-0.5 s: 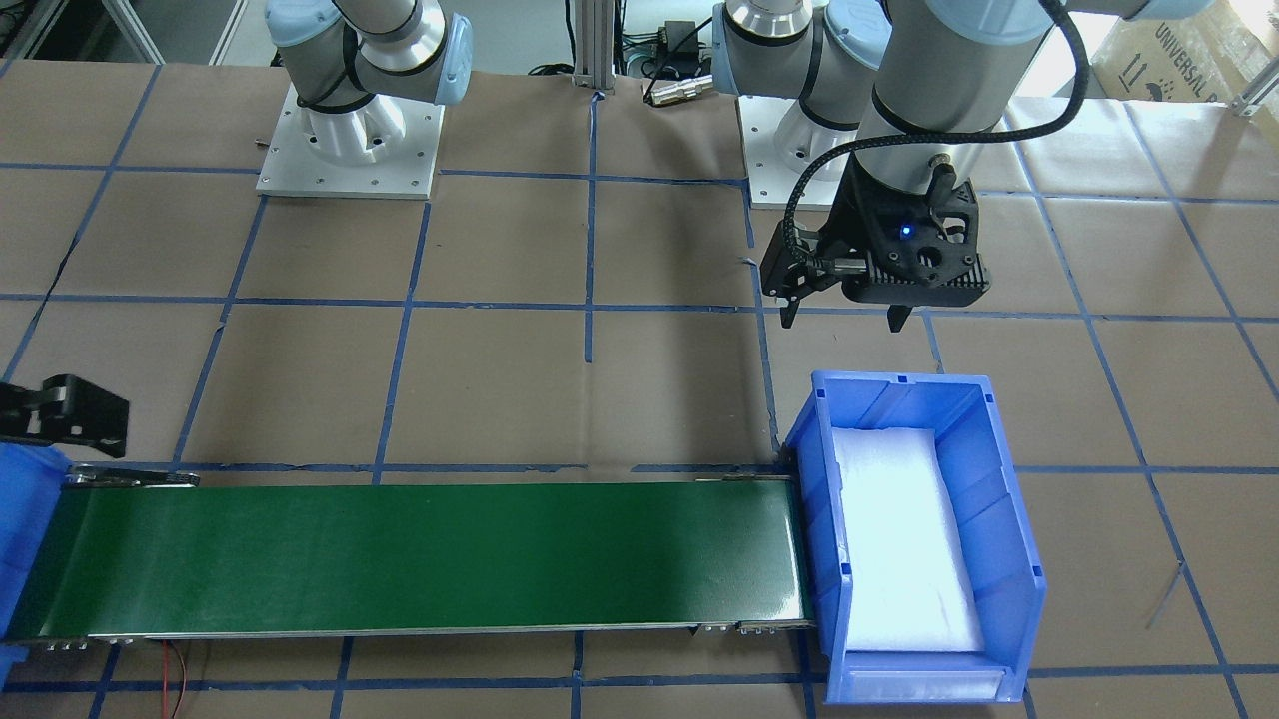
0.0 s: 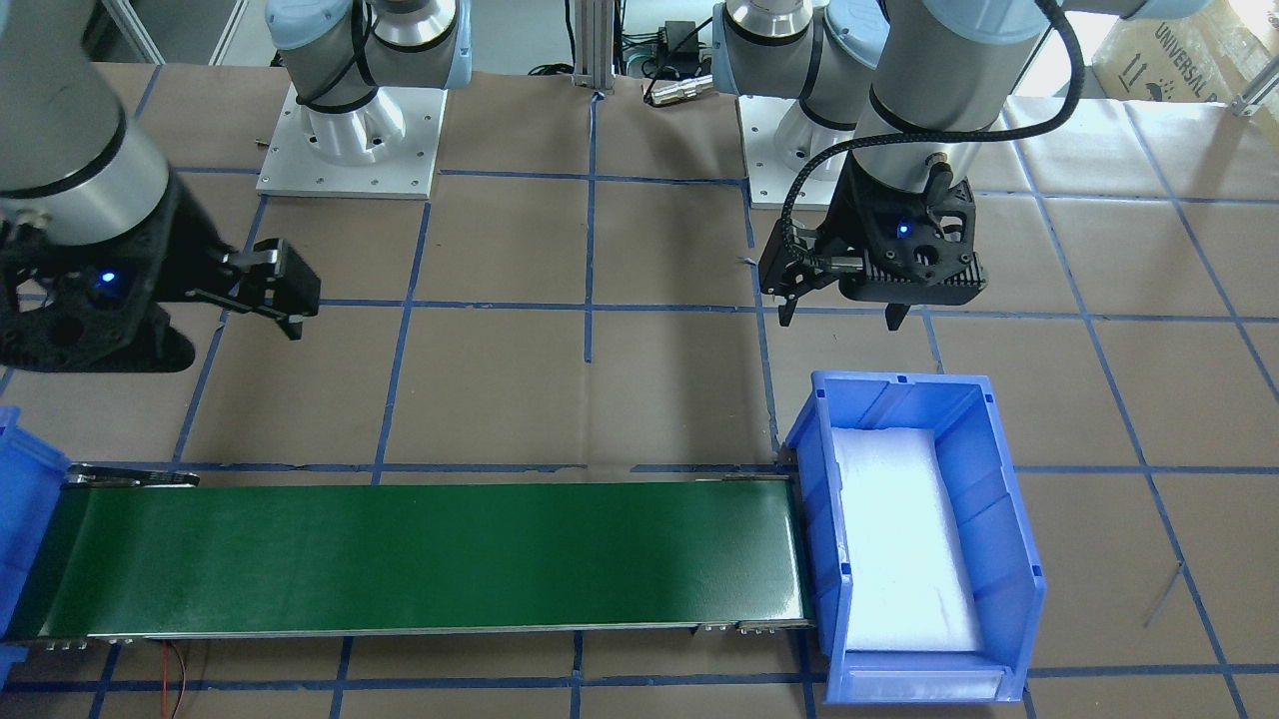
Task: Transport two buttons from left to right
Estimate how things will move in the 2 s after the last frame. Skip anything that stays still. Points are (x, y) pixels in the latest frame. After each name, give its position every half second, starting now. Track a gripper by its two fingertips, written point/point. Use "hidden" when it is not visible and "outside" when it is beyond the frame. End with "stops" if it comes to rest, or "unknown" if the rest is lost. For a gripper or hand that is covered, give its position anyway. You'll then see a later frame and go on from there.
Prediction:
robot's right gripper: (299, 330)/(177, 330) (378, 297)/(265, 289) (395, 312)/(288, 306) (391, 319)/(286, 313) (382, 327)/(279, 320)

